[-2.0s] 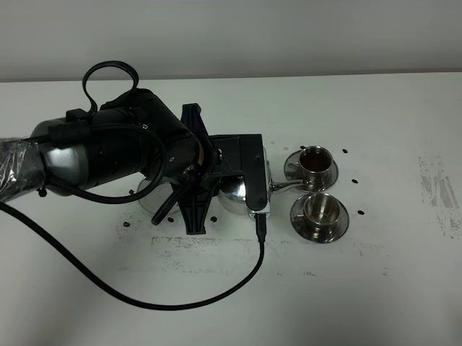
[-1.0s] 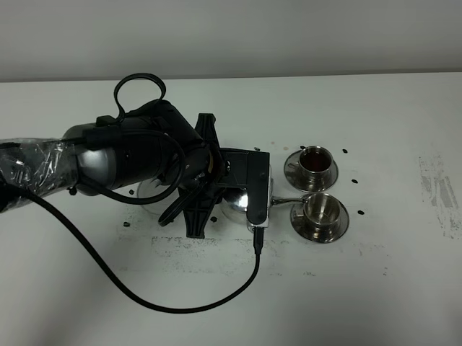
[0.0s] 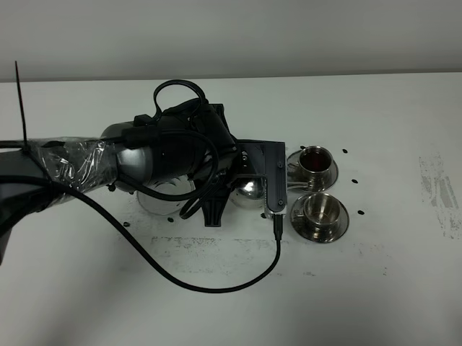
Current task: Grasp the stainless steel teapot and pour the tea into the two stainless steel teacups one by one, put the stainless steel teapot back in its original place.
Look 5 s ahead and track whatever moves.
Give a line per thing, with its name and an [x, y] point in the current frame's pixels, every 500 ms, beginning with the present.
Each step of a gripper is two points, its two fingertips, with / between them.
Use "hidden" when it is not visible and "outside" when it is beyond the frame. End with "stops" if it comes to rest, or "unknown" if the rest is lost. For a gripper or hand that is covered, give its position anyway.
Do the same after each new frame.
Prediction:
stainless steel teapot: [254, 182] [261, 180] [264, 179] [266, 176] [267, 173] [268, 170] [269, 169] [270, 168] stops
black robot gripper: [224, 177]/[224, 187] [233, 170]/[231, 180] [239, 163]/[236, 173] [242, 158]/[238, 168] [245, 154]/[240, 163] [248, 149]/[242, 158] [250, 147]/[244, 156] [252, 146]/[246, 155] [254, 145]/[248, 154] stops

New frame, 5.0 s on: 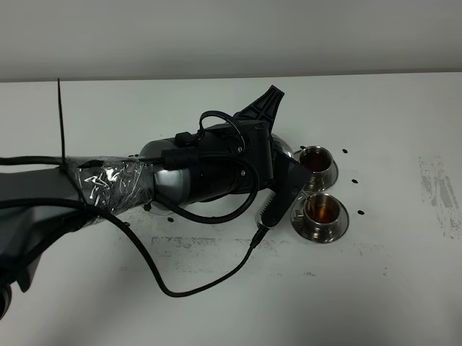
black robot gripper: [255, 143]/[248, 152] [255, 143]/[248, 152] [256, 143]/[248, 151] [256, 142]/[249, 151] [257, 140]/[250, 148] [258, 138]/[251, 146] [260, 136]/[252, 144] [261, 135]/[253, 143] [261, 134]/[253, 142] [259, 137]/[251, 145] [249, 149]/[244, 158]

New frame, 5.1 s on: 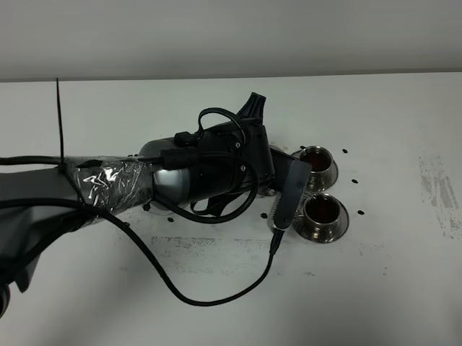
stainless steel teapot: [269, 172] [259, 184] [254, 220] [256, 230] [228, 182] [162, 169] [148, 165] [152, 171] [157, 177] stops
black robot gripper: [247, 152]/[242, 161] [227, 189]/[232, 198] [224, 228]/[230, 237] [227, 239]/[234, 248] [198, 196]/[206, 204] [138, 188]/[147, 194] [127, 186]/[137, 192] [132, 191]/[141, 197] [136, 197]/[146, 202] [139, 197]/[150, 202] [137, 197]/[155, 202]

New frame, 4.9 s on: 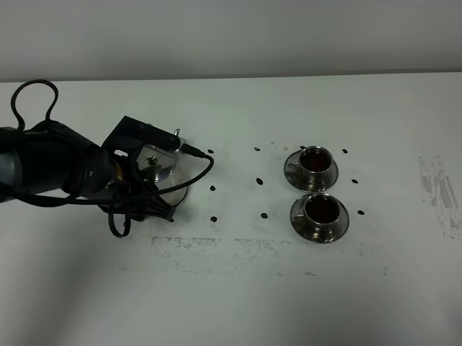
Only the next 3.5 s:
black robot gripper: [140, 197]/[154, 201] [123, 194]/[153, 203] [14, 161]/[49, 169] outside outside outside outside outside

